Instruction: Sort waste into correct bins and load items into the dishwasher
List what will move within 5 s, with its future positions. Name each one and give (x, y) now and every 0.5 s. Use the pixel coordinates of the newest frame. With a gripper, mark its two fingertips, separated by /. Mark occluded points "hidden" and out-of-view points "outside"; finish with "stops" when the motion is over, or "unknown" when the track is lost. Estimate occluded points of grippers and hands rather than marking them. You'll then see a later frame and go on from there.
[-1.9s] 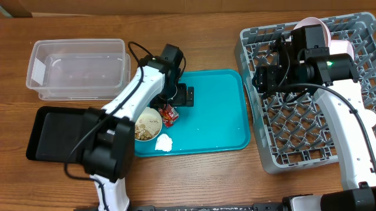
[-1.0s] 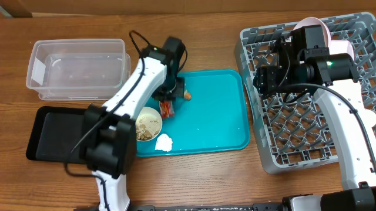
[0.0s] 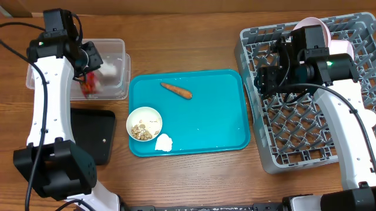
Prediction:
red snack wrapper: (89, 83) (95, 63) stops
crumpled silvery-white scrap: (107, 70) (112, 81) (112, 81) (112, 81) (112, 81) (112, 81) hidden (112, 81) stops
orange carrot: (177, 90) (177, 90) (177, 90) (177, 90) (177, 91) (172, 90) hidden hidden (79, 129) (84, 139) (83, 139)
robot's left gripper: (89, 67)/(96, 63) (126, 59)/(151, 49) (175, 83)/(197, 67) (175, 96)/(196, 81) (176, 99)/(192, 87) (177, 96)/(178, 95) (127, 68)/(130, 67) (91, 101)/(93, 98) (83, 135)/(85, 133) (82, 152)/(98, 130) (93, 117)/(117, 98)

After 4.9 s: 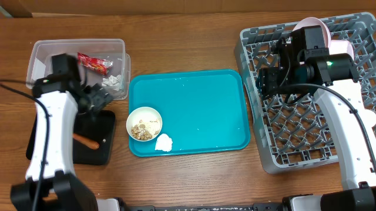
robot's left gripper: (82, 126)/(104, 104) (144, 115)/(175, 111) (157, 132)/(186, 135) (156, 146)/(184, 149) (155, 148)/(183, 146) (153, 145)/(180, 143) (164, 144)/(169, 144) (159, 127)/(159, 127) (100, 103)/(101, 102) (87, 70)/(96, 64) (86, 66)/(106, 56)

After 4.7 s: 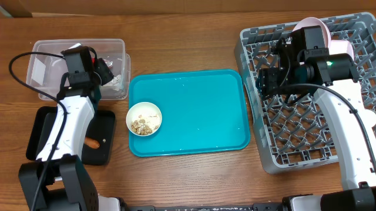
small white bowl: (144, 119) (144, 119) (144, 119) (145, 119) (142, 119) (129, 119) (113, 120) (99, 120) (99, 116) (98, 116) (91, 117)
rice and nut scraps: (145, 124) (145, 124) (145, 124) (145, 124) (143, 124) (129, 124) (111, 126) (95, 127) (94, 128) (96, 132) (96, 131)
robot's left gripper: (86, 77)/(104, 67) (118, 74)/(138, 68) (154, 114)/(172, 114) (164, 120)/(170, 119) (160, 122)/(160, 122) (142, 115)/(143, 115) (121, 111)/(122, 111) (104, 111)/(104, 110) (104, 106)/(104, 106) (100, 109)/(100, 109) (93, 108)/(93, 108)

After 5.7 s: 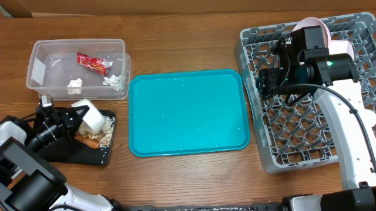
small white bowl: (88, 117) (83, 108) (78, 99) (78, 92) (91, 89) hidden hidden hidden (175, 101) stops
robot's left gripper: (89, 108)/(89, 108) (88, 108)/(88, 108) (88, 108)/(88, 108) (92, 74)/(92, 74) (105, 90)/(106, 90) (90, 111)/(90, 111) (136, 94)/(136, 94) (182, 99)/(185, 100) (161, 88)/(176, 90) (96, 90)/(114, 83) (94, 91)/(112, 84)
robot's right gripper: (257, 86)/(278, 85) (257, 86)/(278, 85) (257, 86)/(278, 85) (254, 79)/(277, 77) (244, 79)/(265, 77) (261, 95)/(283, 96) (261, 97)/(288, 98) (250, 94)/(274, 95) (239, 79)/(264, 77) (195, 102)/(213, 97) (181, 100)/(199, 96)

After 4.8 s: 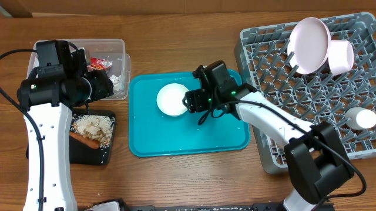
small white bowl: (174, 100) (174, 100) (199, 72) hidden (303, 43) (285, 53) (274, 59) stops
robot's left gripper: (94, 91)/(112, 84) (95, 91)/(112, 85) (95, 92)/(112, 85) (94, 90)/(112, 83) (94, 90)/(112, 83) (94, 90)/(112, 83) (94, 90)/(112, 83) (104, 96)/(134, 90) (109, 129)/(139, 124) (106, 134)/(137, 131) (107, 135)/(137, 131)
robot's right gripper: (184, 102)/(201, 97) (185, 103)/(198, 101) (208, 86)/(209, 86) (309, 34)/(309, 34) (322, 54)/(322, 54) (292, 63)/(297, 62) (268, 74)/(294, 70) (232, 71)/(261, 70) (258, 93)/(287, 98) (273, 111)/(306, 113) (273, 118)/(305, 121)

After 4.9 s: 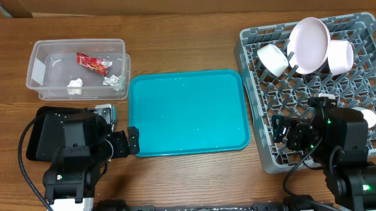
robot's left gripper: (106, 135)/(137, 131) (107, 135)/(138, 131) (107, 135)/(138, 131) (107, 135)/(138, 131) (107, 135)/(138, 131) (101, 118)/(133, 116) (103, 123)/(134, 123) stops
robot's right gripper: (273, 118)/(305, 121) (277, 103)/(310, 103) (272, 117)/(303, 113) (267, 120)/(297, 117) stops

